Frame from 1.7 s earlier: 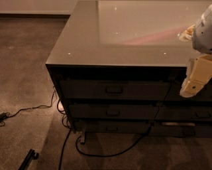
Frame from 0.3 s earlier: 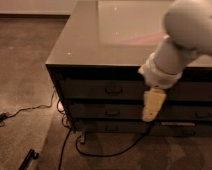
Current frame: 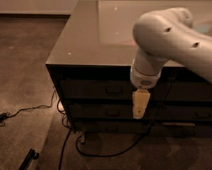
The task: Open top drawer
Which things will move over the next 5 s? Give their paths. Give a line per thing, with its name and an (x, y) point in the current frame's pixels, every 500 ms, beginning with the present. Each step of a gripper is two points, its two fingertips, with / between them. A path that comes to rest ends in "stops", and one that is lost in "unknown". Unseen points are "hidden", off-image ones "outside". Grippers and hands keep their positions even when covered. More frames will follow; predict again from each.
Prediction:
robot gripper: (137, 117)/(134, 70) (139, 117)/(137, 72) (138, 116)/(137, 75) (137, 114)/(137, 79) (135, 114)/(135, 80) (132, 114)/(132, 81) (129, 112)/(127, 79) (129, 110)/(128, 78) (129, 110)/(129, 78) stops

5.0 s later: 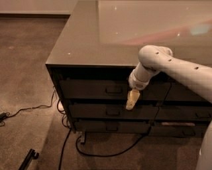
gray drawer with metal handle: (115, 90) (115, 90) (115, 90) (115, 93) (115, 94) (115, 96) (115, 100) (115, 103) (115, 105) stops
green snack bag: hidden hidden hidden hidden hidden hidden (114, 70) (114, 75) (114, 79) (114, 80) (114, 80)
robot gripper: (129, 109)/(129, 79) (128, 107)/(128, 81) (127, 106)/(127, 82) (126, 100)/(126, 86) (127, 98)/(126, 89) (127, 100)/(126, 91) (127, 107)/(126, 94) (129, 115)/(126, 87) (133, 128)/(129, 93) (137, 141)/(132, 103) (138, 144)/(135, 111)

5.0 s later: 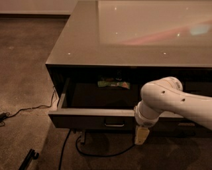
gray drawer with metal handle: (116, 107) (116, 113) (116, 115) (116, 114) (116, 113) stops
green snack bag: (114, 80) (114, 87) (115, 89) (115, 89) (115, 88) stops
robot gripper: (138, 144)/(135, 111) (141, 144)/(139, 125) (143, 144)/(140, 129) (143, 144)/(141, 128) (144, 147)/(142, 123) (145, 151)/(143, 116) (145, 155)/(143, 108) (145, 147)/(143, 103) (145, 137)/(143, 106) (145, 129)/(142, 110) (143, 126)/(142, 115)

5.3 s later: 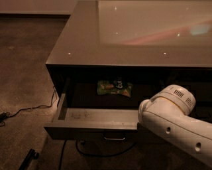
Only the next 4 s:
gray drawer with metal handle: (116, 112) (116, 112) (116, 112) (116, 114) (116, 118) (117, 123) (117, 125) stops
green snack bag: (115, 86) (115, 86) (115, 86) (115, 88) (115, 93) (115, 98) (115, 100) stops
robot gripper: (142, 123)/(141, 117) (141, 121)/(140, 116) (139, 121)/(138, 117) (140, 124)/(138, 121) (143, 133)/(142, 129) (146, 142)/(145, 138) (147, 146)/(146, 142) stops

